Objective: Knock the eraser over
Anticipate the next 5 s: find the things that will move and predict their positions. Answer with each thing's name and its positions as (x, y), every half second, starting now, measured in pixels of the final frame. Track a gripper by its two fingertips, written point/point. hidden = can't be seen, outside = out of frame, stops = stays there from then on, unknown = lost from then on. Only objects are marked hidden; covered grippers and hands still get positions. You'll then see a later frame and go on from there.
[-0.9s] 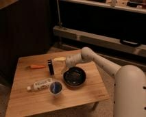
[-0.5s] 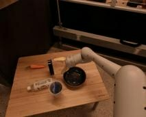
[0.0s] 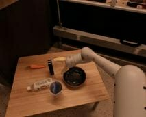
robot gripper: (52, 60)/(62, 74) (52, 60)/(62, 74) (52, 60)/(62, 74) (53, 59)/(62, 73) (56, 54)/(64, 66) (57, 54)/(63, 63) (56, 58)/(60, 62) (56, 60)/(57, 61) (55, 61)/(56, 61) (53, 62)/(54, 62) (53, 63)/(54, 63)

